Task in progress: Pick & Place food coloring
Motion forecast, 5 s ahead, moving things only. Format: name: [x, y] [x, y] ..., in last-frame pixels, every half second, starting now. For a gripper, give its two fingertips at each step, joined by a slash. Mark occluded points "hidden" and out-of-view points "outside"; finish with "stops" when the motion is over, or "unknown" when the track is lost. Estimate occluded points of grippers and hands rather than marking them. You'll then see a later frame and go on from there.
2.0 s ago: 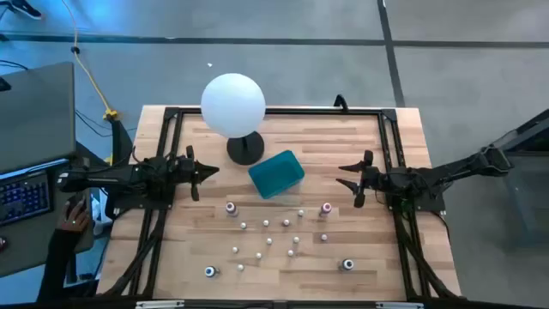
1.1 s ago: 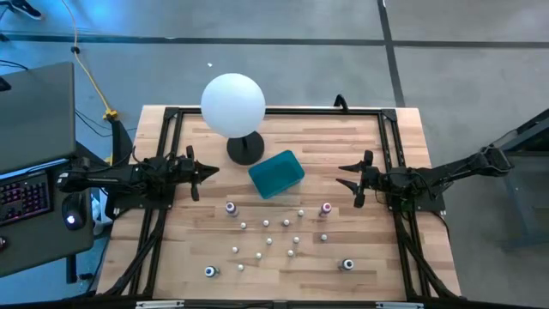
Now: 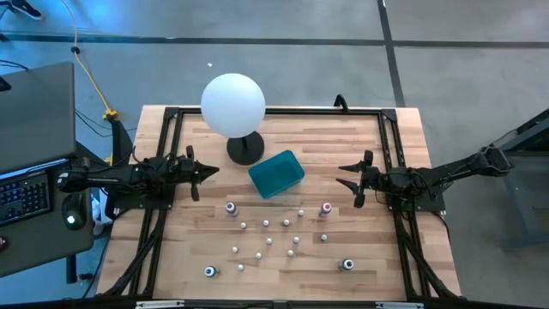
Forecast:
pink food coloring bottle: [325, 210] [325, 210] [325, 210] [325, 210] [325, 210] [325, 210] [325, 210] [323, 210] [308, 191] [286, 164] [283, 156]
robot's left gripper: [219, 169]/[219, 169] [219, 169]/[219, 169] [220, 172]/[220, 172] [213, 166]/[213, 167] [215, 166]/[214, 173] [232, 169]/[232, 176] [239, 168]/[239, 176] stops
robot's right gripper: [336, 178]/[338, 168] [336, 178]/[338, 168] [336, 178]/[338, 168] [336, 180]/[338, 169] [339, 191]/[337, 180] [335, 198]/[333, 187] [328, 211]/[325, 201] [324, 210]/[322, 203] [312, 203]/[311, 195] [280, 165]/[282, 158] [280, 155]/[282, 150]

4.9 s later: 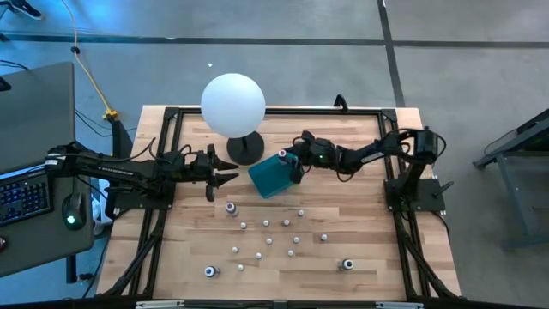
purple food coloring bottle: [232, 209] [232, 209] [232, 209] [232, 209] [232, 209] [232, 209] [236, 203] [256, 186] [270, 168] [278, 157] [278, 158]
robot's left gripper: [239, 168]/[239, 175] [239, 168]/[239, 175] [238, 167]/[239, 173] [239, 192]/[238, 199] [242, 198]/[241, 209] [235, 202]/[235, 214] [237, 198]/[237, 204] [262, 172]/[264, 178] [280, 151]/[284, 156] [279, 150]/[283, 154] [276, 148]/[282, 153]
robot's right gripper: [280, 157]/[282, 151] [283, 152]/[287, 144] [285, 146]/[290, 135] [299, 179]/[299, 167] [300, 185]/[300, 174] [299, 187]/[300, 175] [299, 187]/[300, 175] [306, 175]/[308, 164] [318, 170]/[321, 158] stops

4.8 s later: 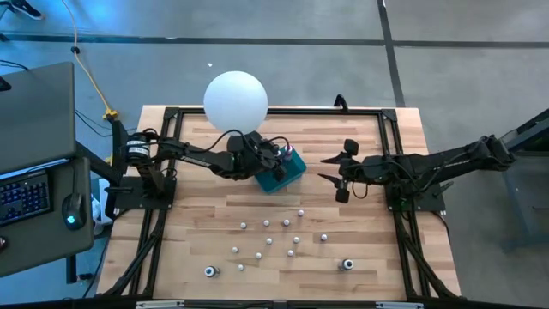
robot's left gripper: [278, 150]/[282, 154] [279, 146]/[285, 152] [298, 162]/[301, 173] [252, 174]/[254, 181] [215, 185]/[216, 186] [218, 203]/[218, 205] [227, 237]/[223, 248] [220, 264]/[215, 273] [215, 265]/[210, 274] [213, 267]/[207, 276] [217, 266]/[212, 275]
robot's right gripper: [318, 174]/[320, 162] [318, 174]/[320, 163] [318, 188]/[318, 177] [303, 193]/[302, 183] [298, 195]/[297, 184] [297, 186]/[298, 175] [293, 196]/[293, 184] [296, 216]/[293, 205] [292, 215]/[290, 204] stops

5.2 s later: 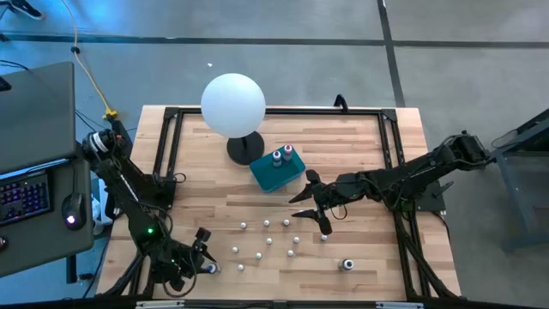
blue food coloring bottle: [214, 268] [214, 267] [216, 265] [222, 261] [228, 257] [247, 219] [261, 186] [265, 173] [269, 161] stops
robot's left gripper: [216, 263]/[211, 272] [216, 263]/[211, 273] [215, 262]/[211, 271] [217, 262]/[213, 271] [223, 260]/[220, 268] [248, 224]/[249, 231] [271, 162]/[275, 167] [270, 157]/[274, 162] [269, 151]/[273, 155] [273, 151]/[278, 156] [276, 154]/[281, 161]
robot's right gripper: [292, 215]/[289, 203] [292, 215]/[290, 203] [292, 215]/[290, 203] [292, 215]/[290, 203] [293, 216]/[290, 204] [293, 216]/[291, 204] [298, 218]/[296, 207] [302, 219]/[300, 208] stops

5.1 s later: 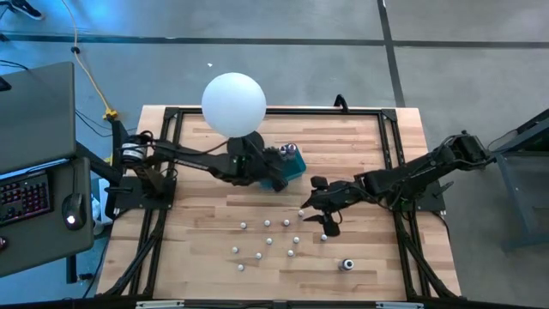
black food coloring bottle: [346, 265] [346, 265] [345, 264] [345, 262] [339, 257] [312, 231] [263, 180] [260, 168] [260, 162] stops
robot's left gripper: [278, 156]/[283, 163] [268, 169]/[272, 179] [243, 210]/[246, 222] [240, 216]/[243, 229] [239, 216]/[242, 229] [236, 208]/[237, 220] [235, 206]/[236, 218] [232, 214]/[232, 226] [232, 213]/[232, 226] [232, 214]/[232, 226] [228, 212]/[230, 223]
robot's right gripper: [304, 221]/[301, 210] [321, 254]/[315, 242] [347, 273]/[340, 261] [347, 267]/[340, 257] [345, 264]/[341, 258] [311, 233]/[309, 226] [258, 180]/[261, 174] [256, 164]/[260, 159] [255, 158]/[260, 152] [256, 155]/[259, 151] [254, 177]/[256, 171]

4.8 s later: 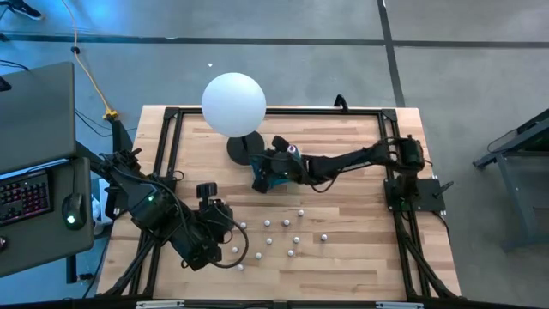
robot's left gripper: [232, 213]/[233, 226] [210, 200]/[215, 210] [231, 222]/[231, 232] [241, 218]/[240, 227] [246, 211]/[245, 220] stops
robot's right gripper: [250, 161]/[253, 156] [285, 197]/[285, 191] [316, 242]/[314, 236] [326, 242]/[324, 236] [319, 246]/[317, 241] [317, 245]/[314, 239] [315, 244]/[312, 236] [320, 243]/[317, 234] [319, 242]/[317, 238] [299, 237]/[299, 236] [320, 239]/[318, 230]

